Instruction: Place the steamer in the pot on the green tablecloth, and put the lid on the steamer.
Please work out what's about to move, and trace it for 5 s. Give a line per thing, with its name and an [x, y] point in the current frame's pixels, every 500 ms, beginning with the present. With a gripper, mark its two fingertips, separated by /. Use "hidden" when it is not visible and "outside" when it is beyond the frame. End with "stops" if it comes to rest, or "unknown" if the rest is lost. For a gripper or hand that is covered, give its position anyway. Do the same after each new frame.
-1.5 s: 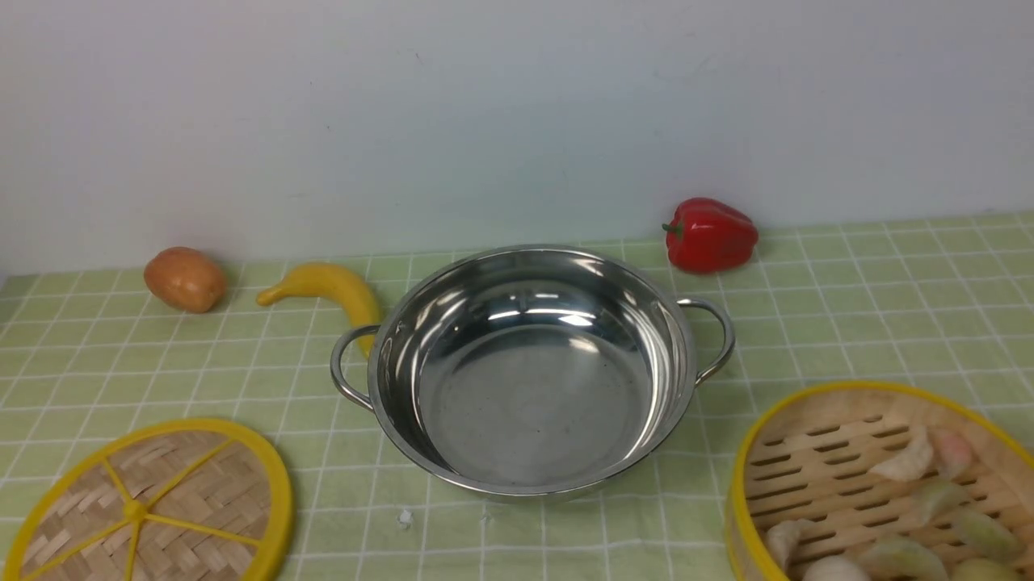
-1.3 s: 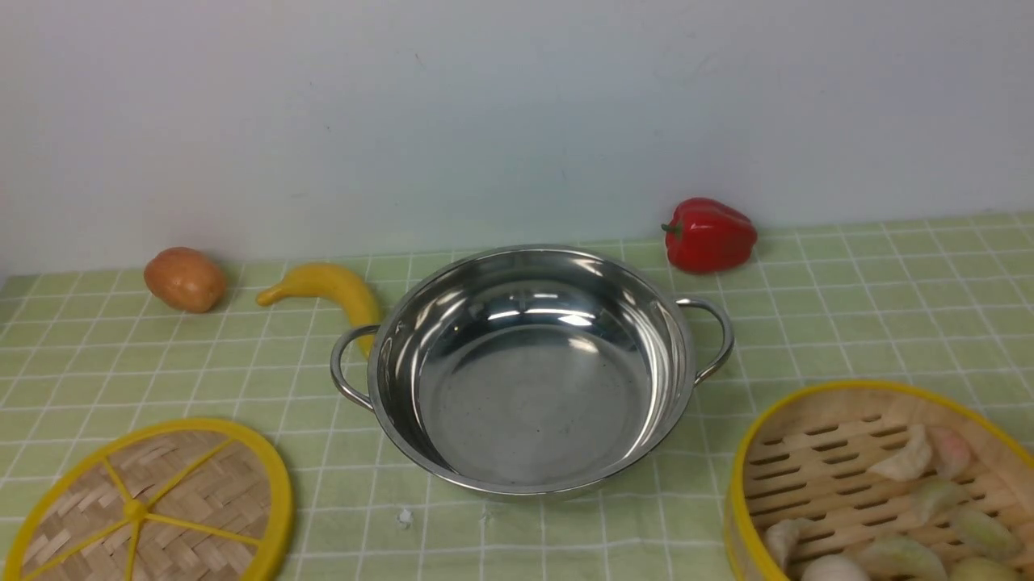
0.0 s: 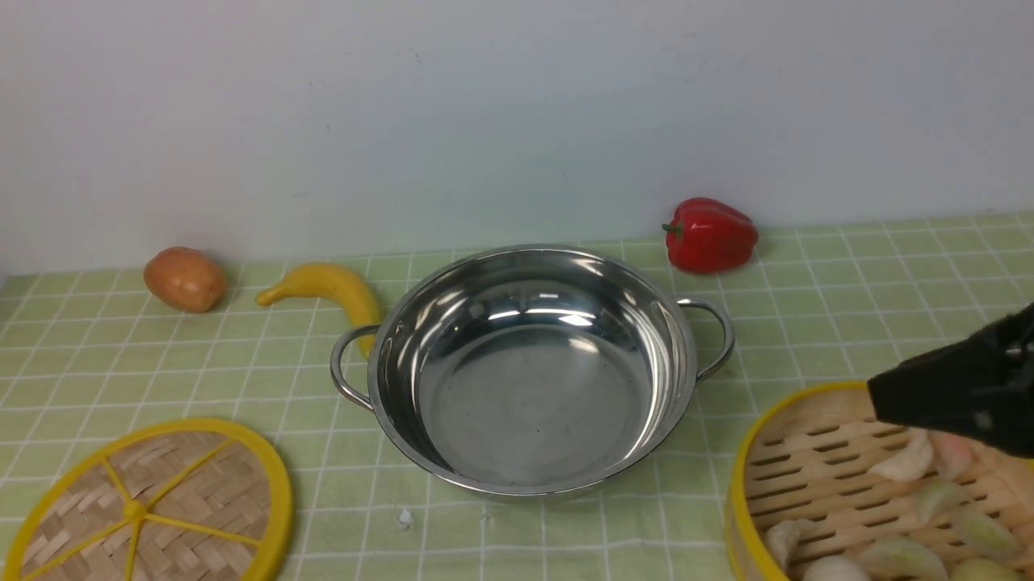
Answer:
bamboo steamer with dumplings: [893, 510] [893, 510] [893, 510] [893, 510] [910, 498] [860, 393] [677, 174] [541, 308] [540, 339] [538, 348] [541, 351]
robot's right gripper: [890, 395]/[919, 385] [740, 511]/[771, 496] [740, 537]/[771, 522] [721, 556]/[752, 543] [745, 579]/[754, 575] [857, 473]/[867, 468] [608, 276]/[613, 268] [515, 408]/[517, 400] [508, 427]/[511, 419] [508, 449]/[510, 441] [508, 458]/[515, 437]

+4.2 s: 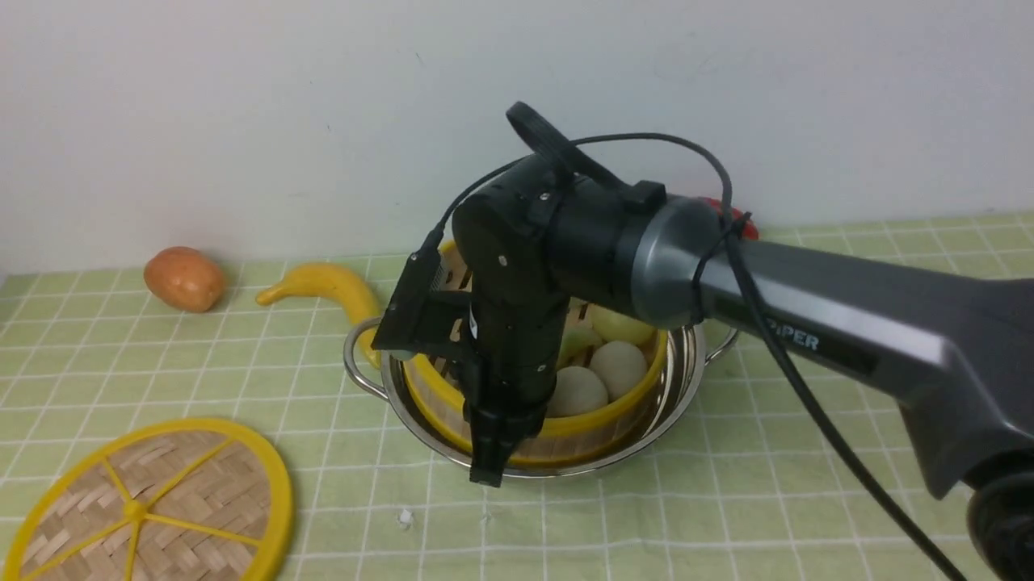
robot's left gripper: outside outside outside outside outside outside outside outside outside outside outside/[10, 510]
robot's right gripper: [499, 438]/[502, 430] [507, 455]/[510, 447] [502, 460]/[517, 413] [480, 313]/[497, 287] [539, 92]/[540, 92] [710, 50]/[714, 47] outside outside outside stops

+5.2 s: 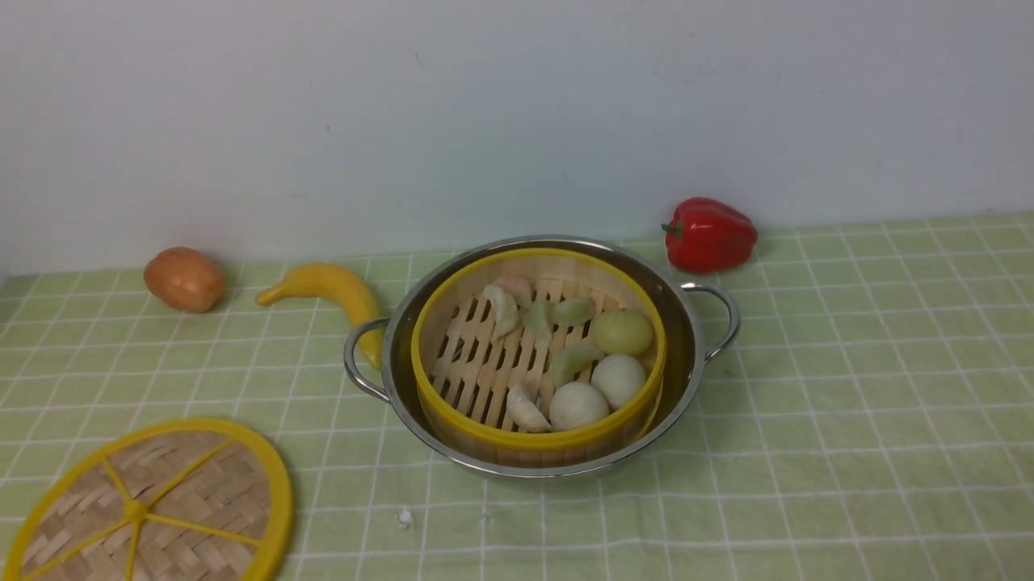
yellow-rimmed woven lid: [145, 521] [145, 521] [145, 521] [145, 521] [161, 429] [200, 199] [485, 276] [528, 323] [531, 322] [534, 330] [540, 318]
robot's left gripper: outside [112, 452]/[164, 445] [66, 484]/[118, 474] [125, 525]/[158, 518] [119, 493]/[136, 492] [169, 181]/[183, 183] [452, 247]/[461, 257] [511, 296]/[518, 307] [518, 285]/[525, 296] [530, 301]/[536, 312] [538, 283]/[545, 293]

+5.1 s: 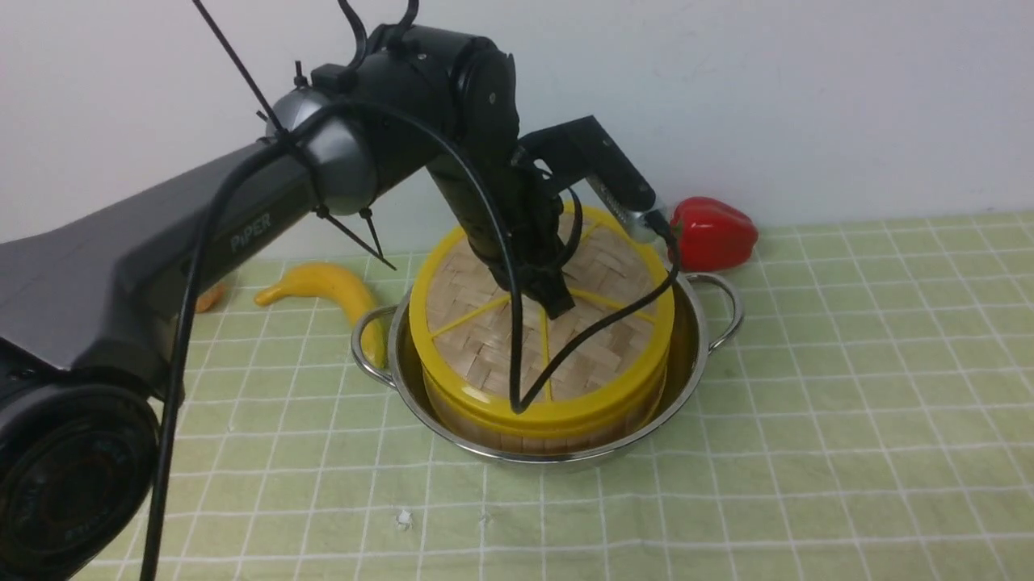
robot's left gripper: [538, 278]/[545, 289] [542, 297]/[549, 307] [542, 286]/[549, 296] [546, 291]/[552, 301] [544, 289]/[551, 299] [542, 269]/[560, 294] [527, 222]/[547, 248] [528, 204]/[551, 228] [513, 227]/[539, 246] [528, 244]/[557, 259] [528, 247]/[560, 257]

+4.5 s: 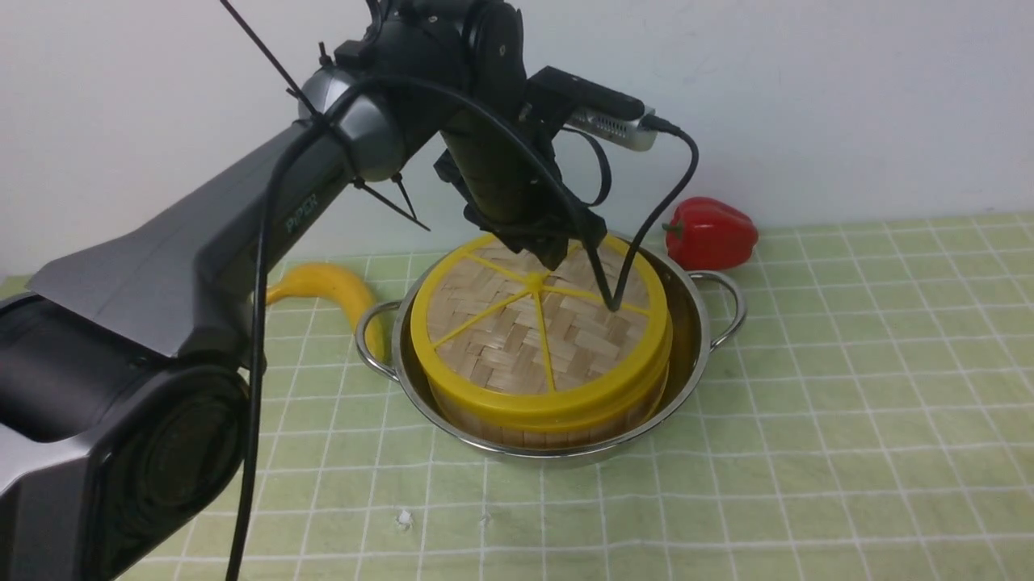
robot's left gripper: [529, 245]/[558, 259] [528, 247]/[560, 257] [527, 257]/[560, 265] [532, 271]/[557, 276] [544, 274]/[557, 277] [550, 276]/[562, 279] [552, 276]/[565, 280] [563, 277]/[595, 285] [554, 244]/[587, 251] [548, 254]/[583, 258] [546, 296]/[567, 299]

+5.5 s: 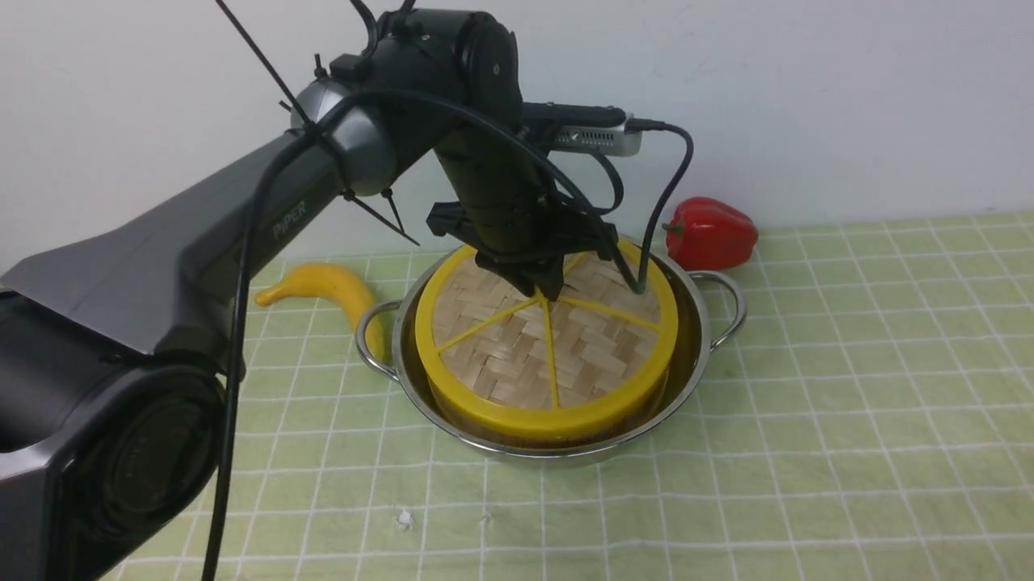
robot's left gripper: [543, 289]/[557, 291] [543, 289]/[557, 291] [536, 286]/[550, 290] [541, 274]/[554, 277] [544, 274]/[557, 278] [546, 282]/[559, 286] [521, 284]/[555, 296] [489, 185]/[558, 206] [495, 168]/[549, 185] [396, 79]/[440, 96] [112, 518]/[151, 521]

